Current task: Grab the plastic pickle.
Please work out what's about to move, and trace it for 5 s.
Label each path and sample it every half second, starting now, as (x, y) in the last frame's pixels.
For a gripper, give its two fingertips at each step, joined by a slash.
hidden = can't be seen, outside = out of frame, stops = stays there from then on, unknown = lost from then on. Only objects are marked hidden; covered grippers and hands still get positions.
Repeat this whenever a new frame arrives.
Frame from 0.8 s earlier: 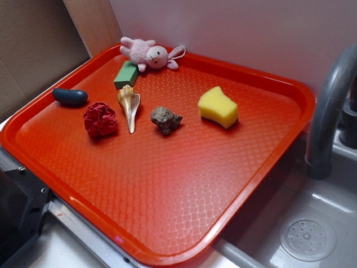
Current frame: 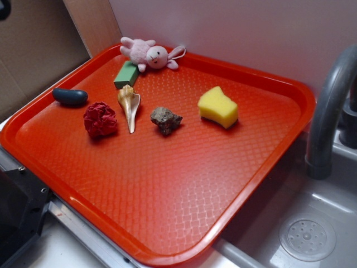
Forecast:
dark green plastic pickle: (70, 97) (70, 97) (70, 97) (70, 97) (70, 97) (70, 97) (72, 95) (70, 97) (62, 92) (46, 77) (30, 62)
robot's right gripper: outside/(13, 8) (57, 13)/(57, 36) (58, 64)/(56, 82) (46, 59)/(44, 77) (46, 59)/(44, 76) (64, 77)/(62, 97) (80, 86)/(78, 109) (81, 87)/(79, 109) (80, 90)/(79, 105) (74, 92)/(75, 107) (50, 52)/(59, 61)

